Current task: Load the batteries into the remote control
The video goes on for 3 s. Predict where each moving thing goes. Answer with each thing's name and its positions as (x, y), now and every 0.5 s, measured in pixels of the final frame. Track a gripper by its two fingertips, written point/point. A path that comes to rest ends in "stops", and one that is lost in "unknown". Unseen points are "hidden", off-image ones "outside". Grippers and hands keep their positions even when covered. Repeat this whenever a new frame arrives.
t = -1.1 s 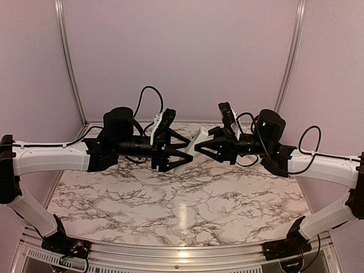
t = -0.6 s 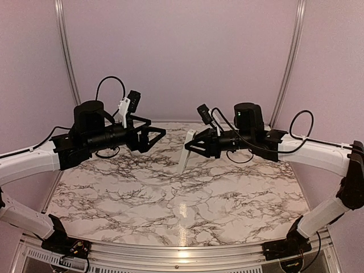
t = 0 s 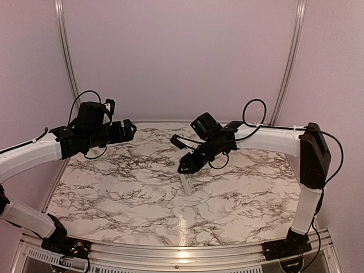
white remote control: (185, 179) (181, 183) (184, 186) (186, 190) stops
robot's left gripper: (115, 132)/(136, 128) (114, 137)/(134, 134) (114, 144)/(135, 143) (117, 144)/(137, 142) (119, 121)/(139, 116) (110, 135)/(130, 131) (110, 150)/(129, 146)
robot's right gripper: (179, 172)/(184, 168) (173, 178)/(178, 174) (176, 189)/(181, 185) (171, 191)/(181, 181) (183, 164)/(196, 155) (215, 152)/(229, 149) (218, 158)/(232, 155)

